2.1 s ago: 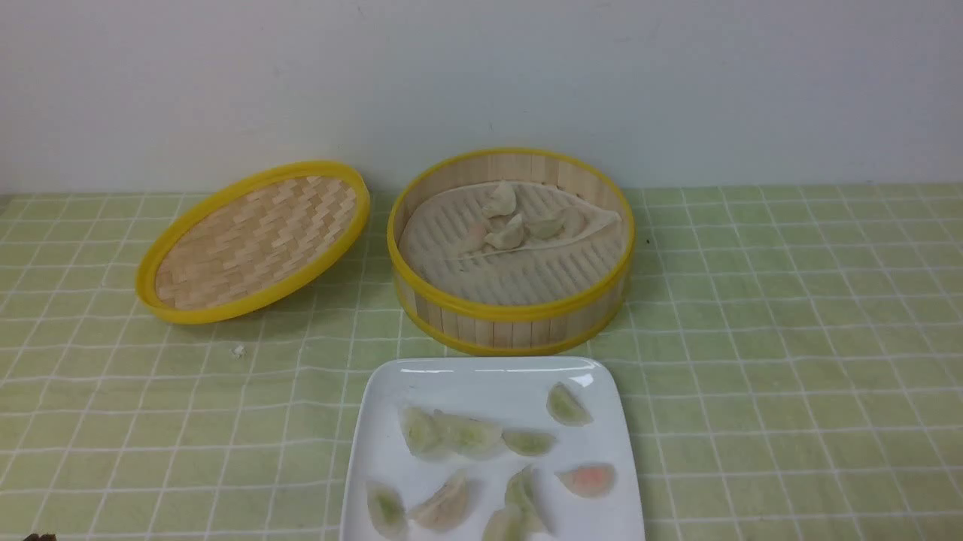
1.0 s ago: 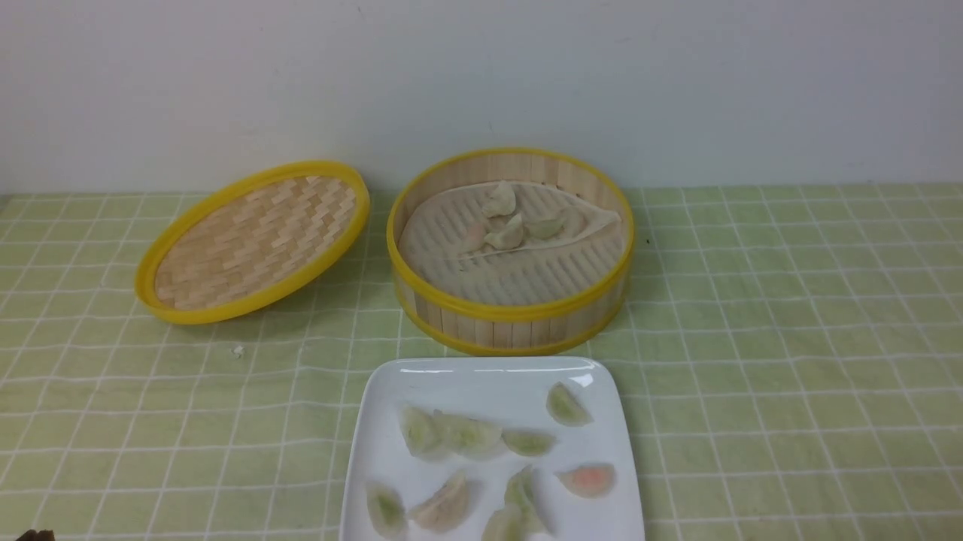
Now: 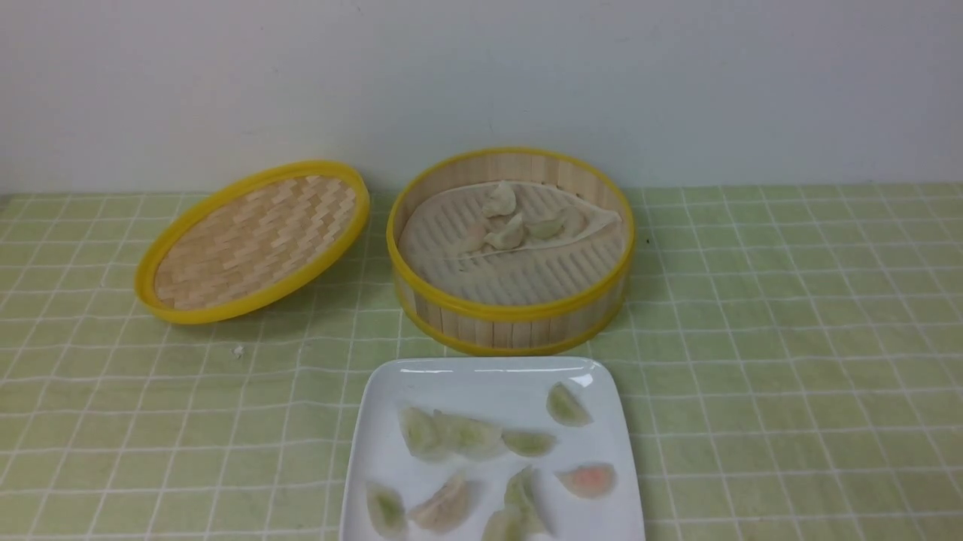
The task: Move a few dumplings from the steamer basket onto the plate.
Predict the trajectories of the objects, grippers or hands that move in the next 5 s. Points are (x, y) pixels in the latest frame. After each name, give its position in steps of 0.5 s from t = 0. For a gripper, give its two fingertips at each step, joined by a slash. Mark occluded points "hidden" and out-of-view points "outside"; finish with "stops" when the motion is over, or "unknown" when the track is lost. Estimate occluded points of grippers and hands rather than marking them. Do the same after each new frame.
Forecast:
pink dumpling: (474, 236) (474, 236) (474, 236) (474, 236) hidden hidden hidden hidden hidden hidden (393, 448)
robot's left gripper: outside (200, 225)/(200, 225) (387, 213)/(387, 213) (442, 210)/(465, 223) (453, 227)/(483, 247) (462, 240)/(472, 248) (457, 112)/(470, 119) (365, 291)/(382, 298) (379, 441)/(393, 450) (379, 437)/(415, 455) (351, 366)/(351, 367)
robot's right gripper: outside outside outside outside outside outside outside outside outside outside (835, 198)/(835, 198)

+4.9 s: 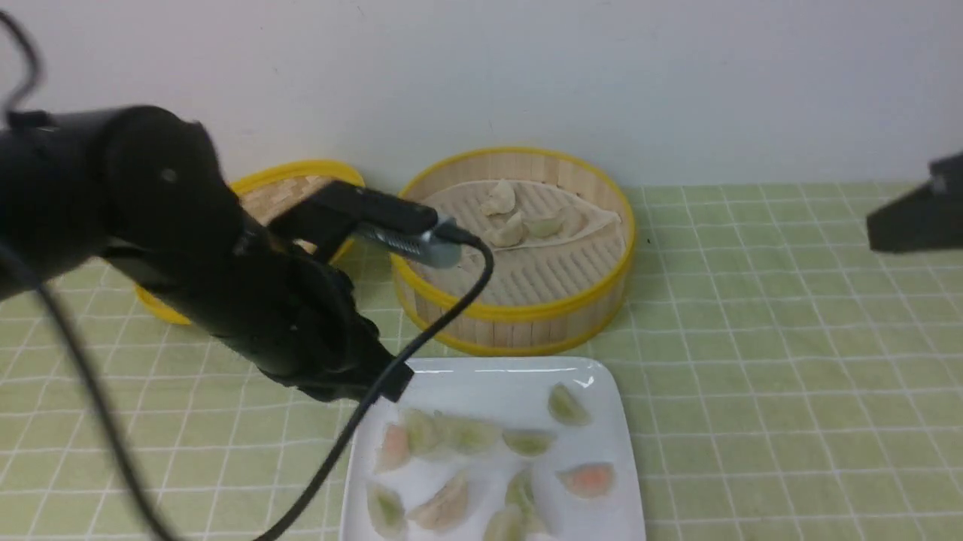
pale beige dumpling: (570, 221) (570, 221) (570, 221) hidden (562, 175) (563, 122) hidden hidden hidden (492, 391) (513, 403)
robot's left gripper: (373, 389)/(379, 392) (189, 402)/(189, 402) (37, 433)/(37, 433) outside outside outside outside outside outside stops
robot's right gripper: (880, 238)/(880, 238) (664, 150)/(675, 148) (567, 196)/(599, 187) (557, 225)/(579, 216) (575, 148)/(575, 148) (569, 176)/(583, 171) (549, 230)/(583, 218) (560, 203)/(576, 197) (532, 236)/(549, 230) (500, 398)/(516, 388) (517, 372)/(554, 352)

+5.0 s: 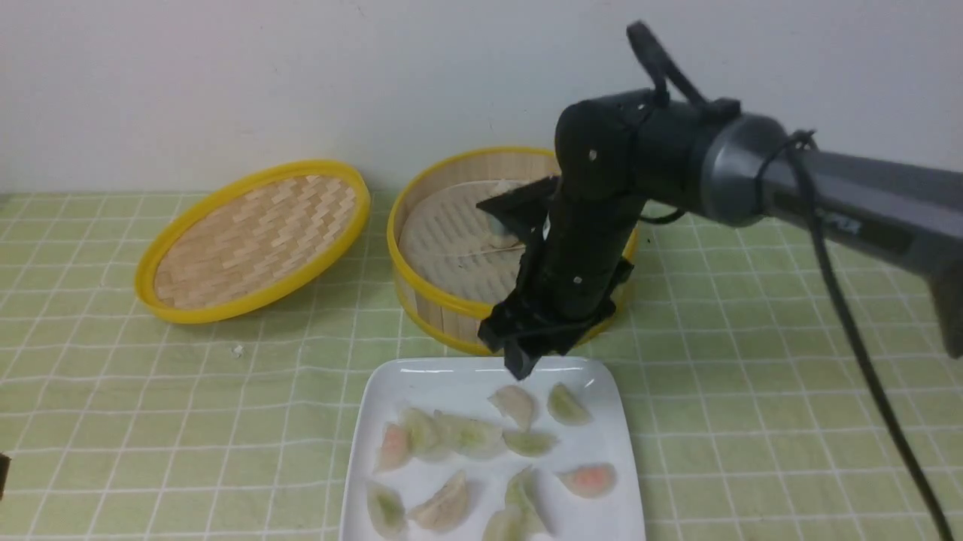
robot's left gripper: outside outside outside (17, 146)/(17, 146) (63, 324)/(63, 324) (66, 328)/(66, 328) (11, 393)/(11, 393) outside stops
robot's right gripper: (517, 372)/(554, 352) (726, 114)/(726, 114) outside outside outside outside outside outside outside outside outside

